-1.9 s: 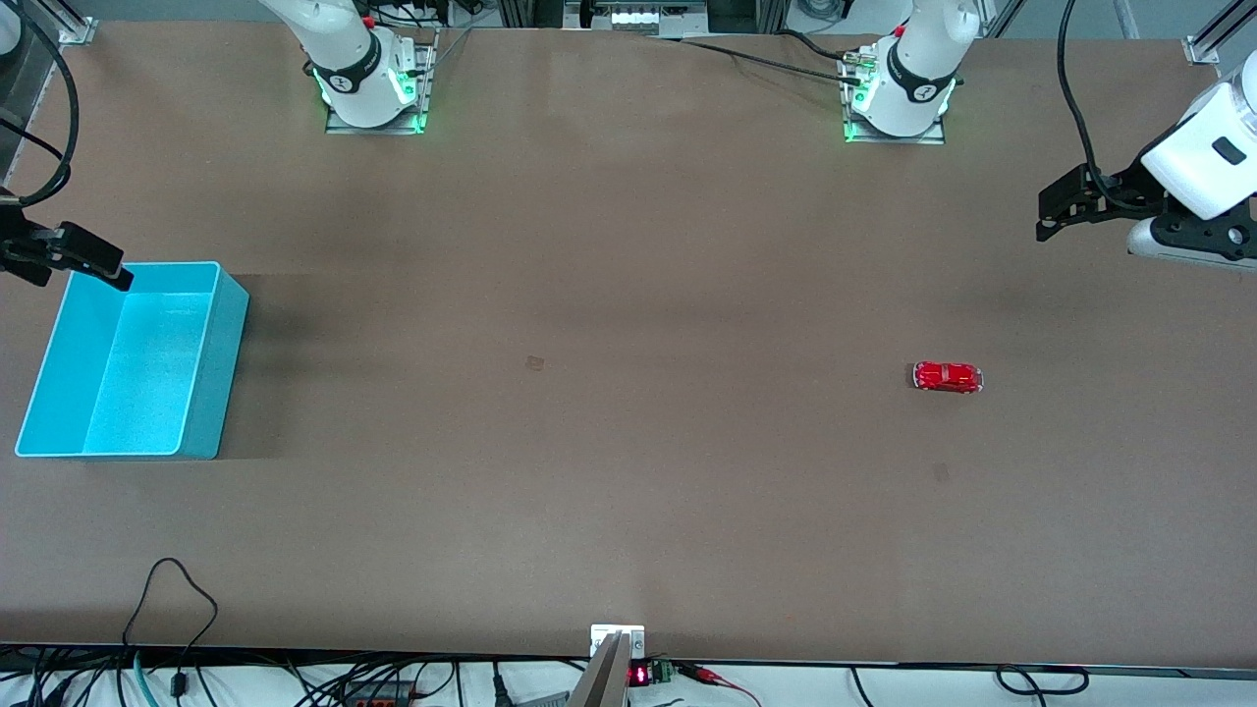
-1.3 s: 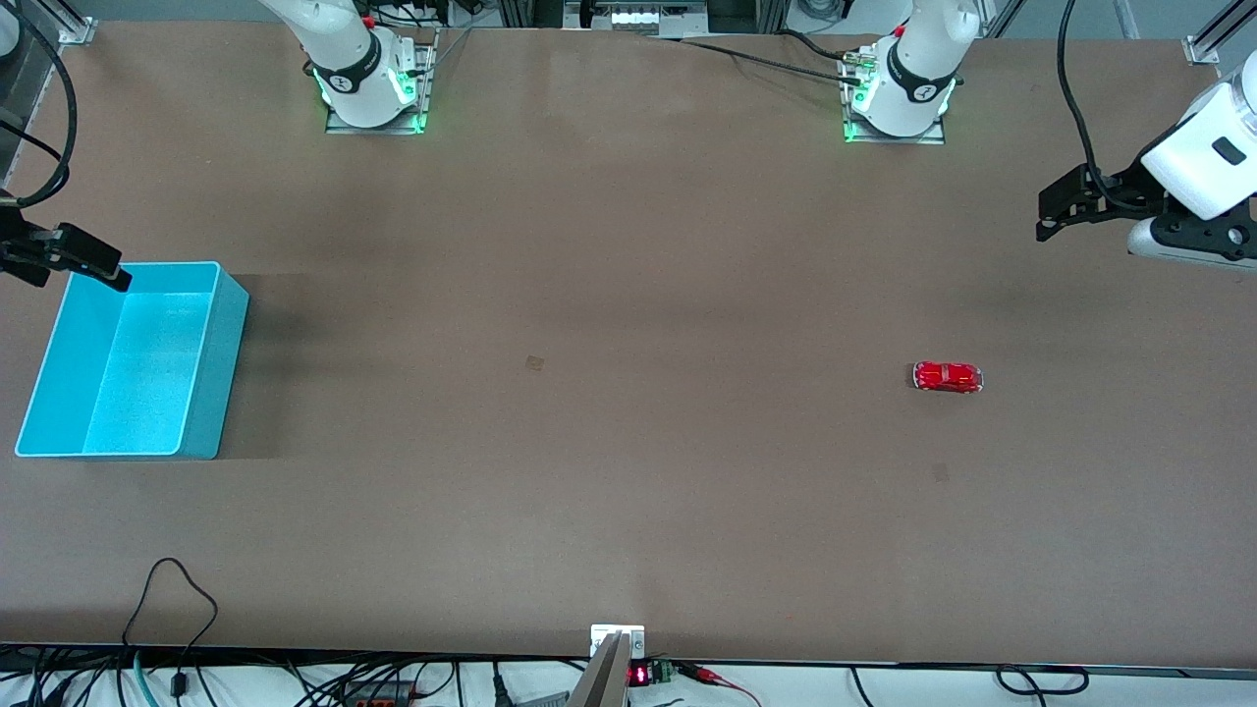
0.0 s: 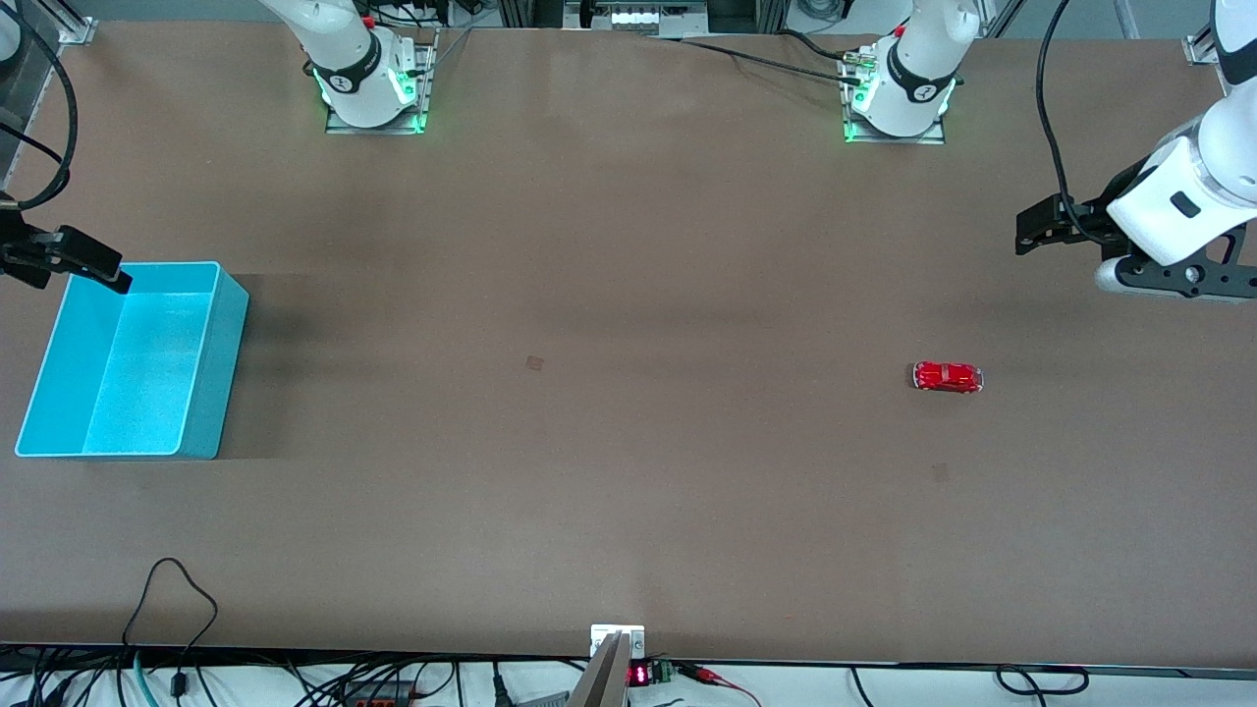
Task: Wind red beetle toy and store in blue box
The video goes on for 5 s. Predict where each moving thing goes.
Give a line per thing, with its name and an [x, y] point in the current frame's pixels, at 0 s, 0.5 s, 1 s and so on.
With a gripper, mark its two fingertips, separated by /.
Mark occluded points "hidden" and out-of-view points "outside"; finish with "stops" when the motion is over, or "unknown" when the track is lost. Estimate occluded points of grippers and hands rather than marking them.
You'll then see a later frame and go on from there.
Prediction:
red beetle toy car: [947, 377] [947, 377] [947, 377] [947, 377] [947, 377] [947, 377] [947, 377] [947, 377] [947, 377] [966, 377] [1012, 375]
robot's left gripper: [1021, 246]/[1099, 253] [1011, 201]/[1083, 218] [1019, 256]/[1075, 292] [982, 303]/[1021, 349] [960, 342]/[980, 392] [957, 347]/[967, 396] [954, 349]/[962, 397] [949, 365]/[952, 388] [949, 365]/[952, 388] [966, 365]/[971, 388] [1014, 364]/[1019, 386]

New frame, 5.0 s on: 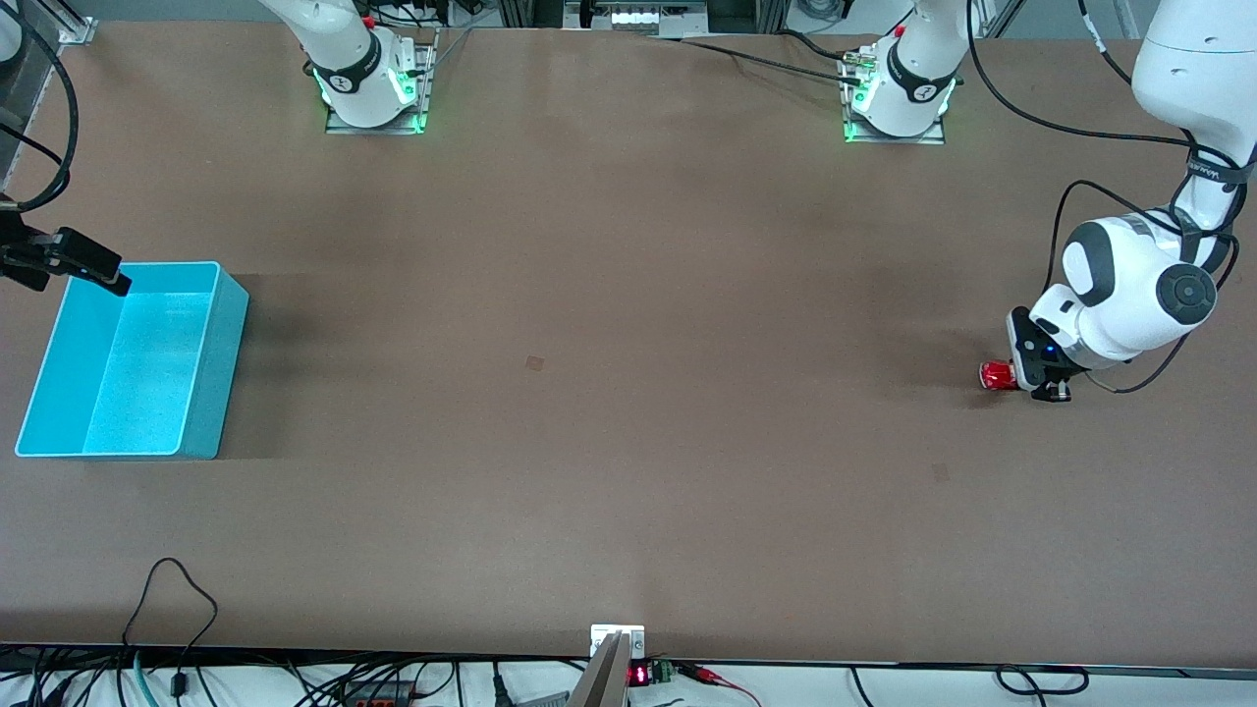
red beetle toy car: [1014, 375] [972, 375] [841, 372] [640, 366] [470, 360] [371, 356] [323, 355] stops
robot's left gripper: [1015, 364]/[1020, 386] [1013, 361]/[1021, 393] [1019, 353]/[1032, 402] [1040, 322]/[1057, 374] [1070, 274]/[1094, 329] [1070, 260]/[1109, 315] [1021, 239]/[1084, 277] [999, 225]/[1075, 248] [1038, 252]/[1120, 262] [1047, 228]/[1128, 234] [1053, 215]/[1133, 222]
robot's right gripper: [48, 285]/[123, 289] [48, 285]/[123, 289] [48, 285]/[123, 289] [49, 285]/[123, 289] [49, 285]/[123, 289] [49, 285]/[123, 289] [49, 285]/[124, 290] [64, 293]/[137, 297] [136, 320]/[204, 319] [221, 349]/[285, 340] [252, 381]/[305, 354]

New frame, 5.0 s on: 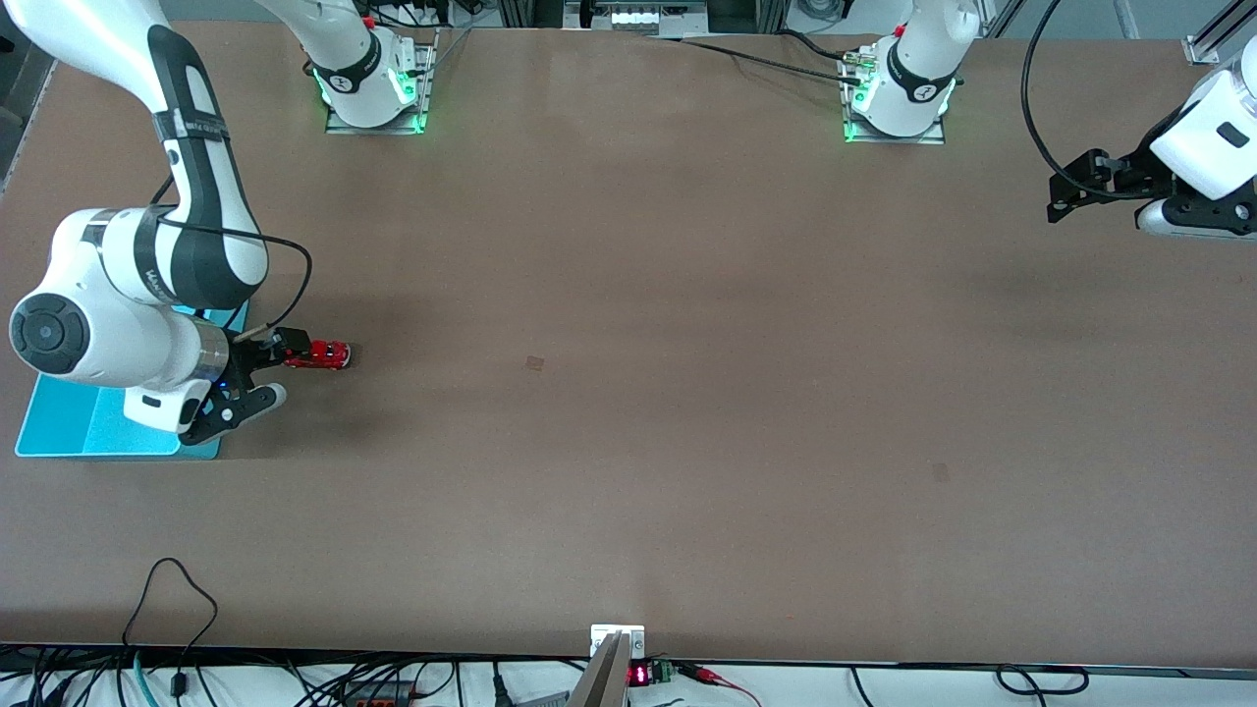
red beetle toy car: [316, 355] [316, 355] [316, 355] [316, 355] [316, 355] [318, 357] [297, 384] [237, 396] [173, 377] [154, 359] [171, 360]
robot's right gripper: [252, 382]/[305, 353] [259, 387]/[294, 343] [280, 392]/[298, 341] [292, 381]/[306, 331] [308, 379]/[319, 330] [322, 369]/[327, 341] [308, 396]/[320, 371] [230, 417]/[258, 400] [156, 384]/[185, 377] [136, 365]/[163, 363] [160, 370]/[186, 370]

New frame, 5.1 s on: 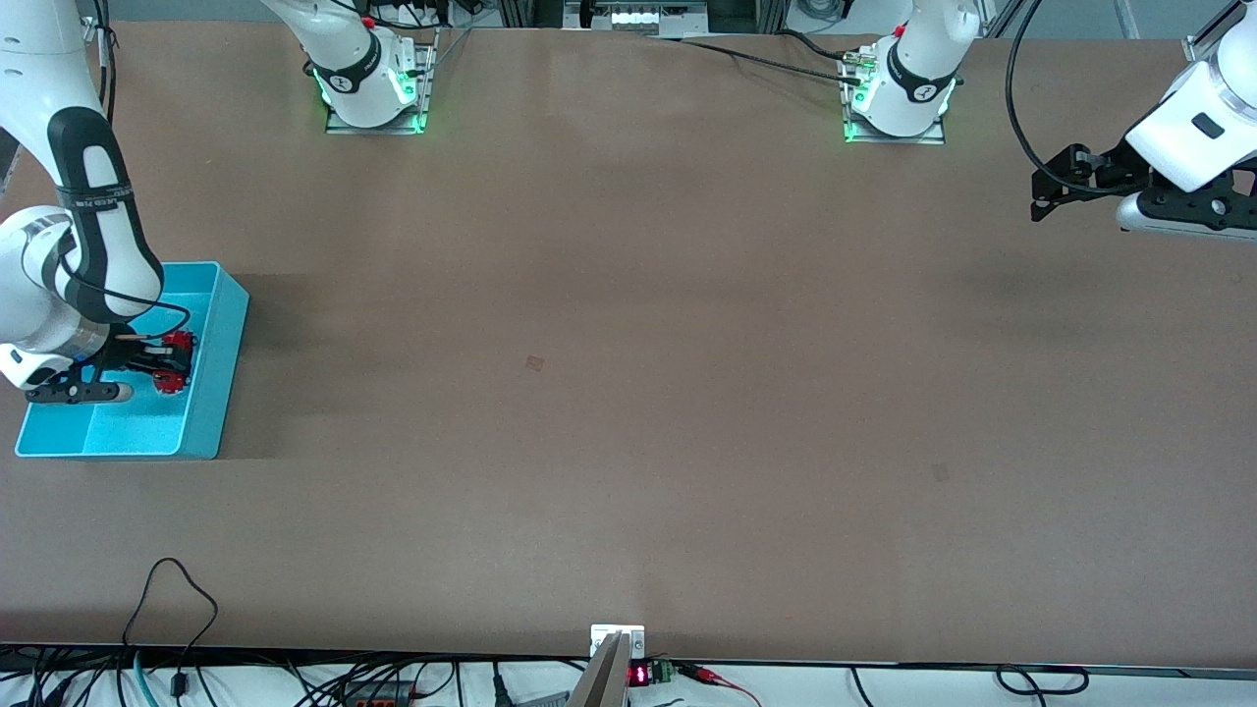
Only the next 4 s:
robot's right gripper: [162, 371]/[188, 370] [157, 375]/[185, 374] [127, 378]/[181, 374] [93, 361]/[151, 355] [99, 371]/[164, 366] [88, 346]/[157, 340] [55, 293]/[129, 291] [73, 264]/[145, 267] [69, 242]/[141, 246]

